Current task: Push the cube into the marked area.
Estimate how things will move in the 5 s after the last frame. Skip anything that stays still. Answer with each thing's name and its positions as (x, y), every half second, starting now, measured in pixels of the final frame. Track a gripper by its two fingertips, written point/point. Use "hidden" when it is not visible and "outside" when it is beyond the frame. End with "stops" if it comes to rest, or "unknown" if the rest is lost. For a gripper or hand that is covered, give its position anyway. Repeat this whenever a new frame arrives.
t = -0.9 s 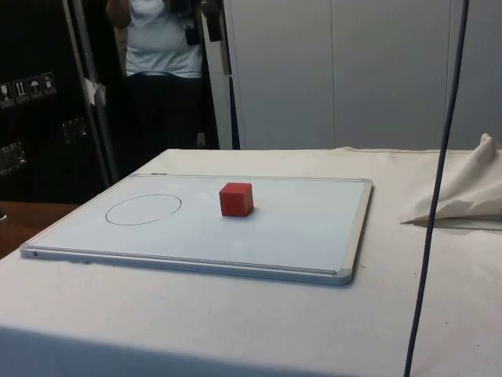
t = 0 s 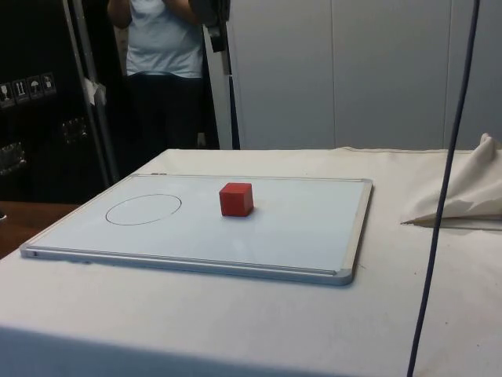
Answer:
red cube: (236, 200) (236, 200) (236, 200) (236, 200) (236, 200) (236, 200) (234, 199) (225, 199) (210, 199) (192, 199) (176, 199)
black robot gripper: (218, 51)/(220, 50) (239, 77)/(242, 76) (253, 106)/(255, 105) (256, 138)/(259, 137) (259, 165)/(261, 163) (258, 187)/(261, 185) (255, 204)/(258, 201) (243, 198)/(245, 195) (226, 197)/(228, 195) (208, 204)/(211, 202) (191, 207)/(194, 205)

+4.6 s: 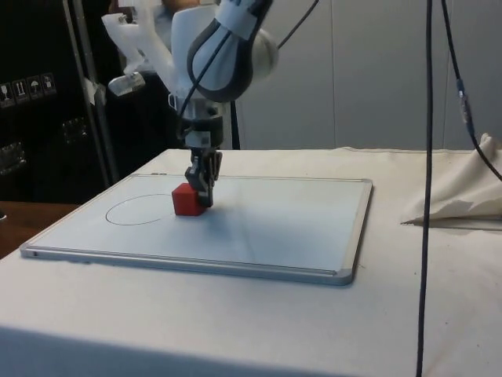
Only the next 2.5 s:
red cube: (189, 200) (172, 199) (156, 198) (150, 197) stops
black robot gripper: (205, 206)/(207, 203) (188, 207)/(191, 205) (171, 209)/(174, 206) (172, 206)/(174, 203) (182, 192)/(185, 190) (189, 168)/(191, 167)

